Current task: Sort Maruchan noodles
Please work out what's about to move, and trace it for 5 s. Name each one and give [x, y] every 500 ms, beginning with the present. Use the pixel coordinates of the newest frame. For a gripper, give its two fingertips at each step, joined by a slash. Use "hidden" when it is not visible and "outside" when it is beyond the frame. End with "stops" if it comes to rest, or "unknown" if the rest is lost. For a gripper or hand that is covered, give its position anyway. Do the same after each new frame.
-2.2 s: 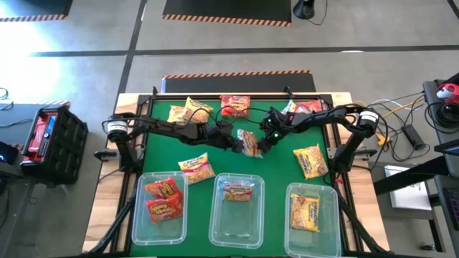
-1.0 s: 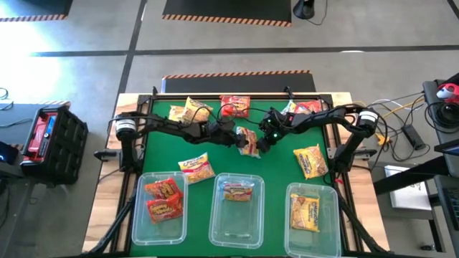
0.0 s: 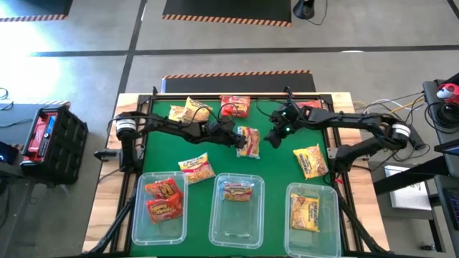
yellow and pink noodle packet: [248, 143] [250, 134] [239, 154] [231, 173] [233, 184] [233, 191] [233, 193] [234, 194] [236, 203] stops
robot's left gripper: [243, 141]/[246, 142] [246, 132]/[248, 134] [233, 143]/[234, 146] [223, 172]/[222, 175] [225, 182]/[225, 185] [230, 187]/[231, 191] [229, 189]/[229, 194] [231, 189]/[231, 195] [233, 185]/[233, 195] [230, 165]/[230, 175] [204, 155]/[206, 164]
robot's right gripper: [264, 138]/[265, 137] [274, 136]/[276, 134] [277, 136]/[279, 134] stops

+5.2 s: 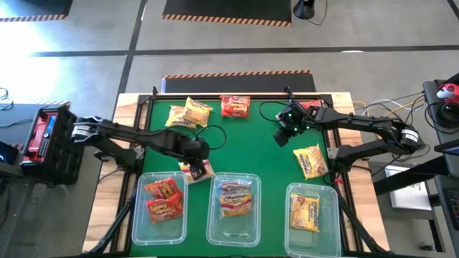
yellow and pink noodle packet: [196, 168] [196, 169] [200, 163] [206, 152] [210, 145] [210, 145] [210, 145] [210, 145] [212, 145] [214, 145] [216, 147]
robot's left gripper: [198, 157]/[202, 165] [195, 165]/[198, 172] [199, 161]/[202, 168] [209, 142]/[213, 148] [204, 139]/[210, 143] [195, 143]/[201, 145] [191, 146]/[198, 147] [196, 148]/[204, 147] [201, 148]/[209, 147] [206, 147]/[210, 147] [210, 146]/[212, 146]

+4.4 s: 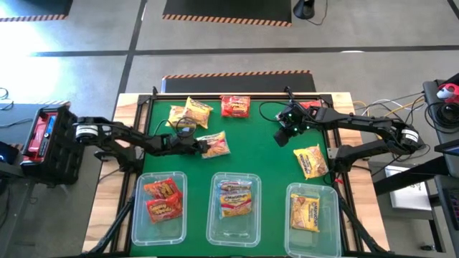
yellow and pink noodle packet: [213, 145] [216, 147] [218, 146] [222, 142] [229, 138] [235, 153] [235, 178] [234, 200] [230, 200] [228, 203] [229, 214]
robot's left gripper: [205, 147]/[210, 147] [209, 147]/[212, 147] [212, 144]/[213, 144] [216, 140]/[216, 140] [221, 136]/[221, 136] [223, 148]/[223, 148] [228, 179]/[228, 179] [227, 196]/[227, 196] [223, 194]/[223, 194] [224, 196]/[224, 196] [228, 188]/[228, 194]

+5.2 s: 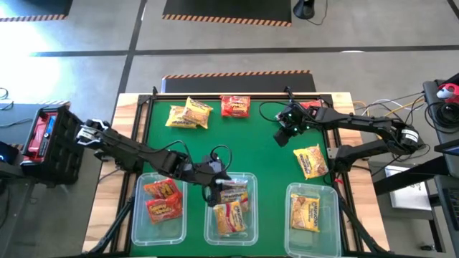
robot's left gripper: [232, 180]/[232, 187] [234, 161]/[236, 167] [224, 139]/[227, 143] [212, 127]/[216, 130] [214, 125]/[218, 126] [219, 121]/[223, 123] [224, 121]/[227, 122] [224, 121]/[228, 122] [224, 121]/[228, 121] [223, 118]/[227, 119] [219, 114]/[224, 113]
robot's right gripper: [278, 134]/[280, 132] [278, 134]/[280, 132] [278, 134]/[280, 132] [278, 134]/[280, 132] [278, 134]/[280, 132] [278, 134]/[280, 132] [274, 131]/[276, 129] [276, 121]/[278, 120] [286, 119]/[288, 118] [275, 113]/[277, 113] [263, 113]/[265, 113]

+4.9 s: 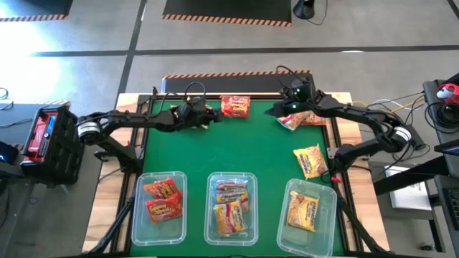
red noodle packet: [235, 106] [235, 106] [235, 106] [236, 106] [236, 111] [235, 125] [241, 132] [241, 133] [241, 133] [242, 132] [243, 129]
robot's left gripper: [219, 114]/[224, 113] [222, 117]/[226, 116] [224, 112]/[229, 112] [223, 109]/[227, 109] [223, 111]/[228, 111] [221, 128]/[225, 131] [228, 129]/[231, 132] [225, 130]/[229, 133] [225, 131]/[228, 133] [226, 131]/[229, 133] [233, 125]/[237, 127]
robot's right gripper: [265, 112]/[266, 112] [261, 112]/[262, 112] [259, 109]/[260, 109] [260, 102]/[261, 102] [263, 105]/[264, 104] [263, 106]/[265, 106] [265, 110]/[266, 109] [255, 127]/[256, 126] [253, 134]/[254, 133] stops

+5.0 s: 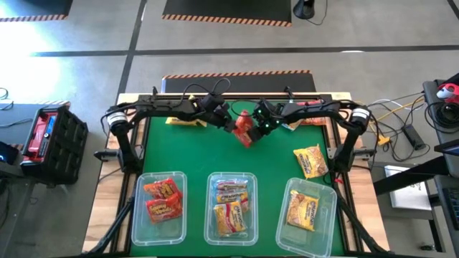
red noodle packet: [243, 129] [245, 126] [247, 124] [248, 127] [249, 130] [250, 137] [252, 139] [255, 142] stops
robot's left gripper: [233, 125]/[237, 127] [237, 122]/[240, 124] [239, 120]/[243, 122] [242, 121]/[245, 122] [242, 123]/[244, 124] [244, 131]/[245, 132] [245, 133]/[245, 135] [250, 133]/[250, 135] [253, 133]/[253, 135] stops
robot's right gripper: [254, 135]/[255, 134] [256, 134]/[257, 133] [255, 133]/[256, 132] [254, 133]/[256, 132] [257, 133]/[258, 132] [267, 129]/[269, 125] [268, 131]/[271, 125] [264, 127]/[266, 120] [261, 133]/[262, 127] [260, 140]/[261, 134] [262, 140]/[262, 137]

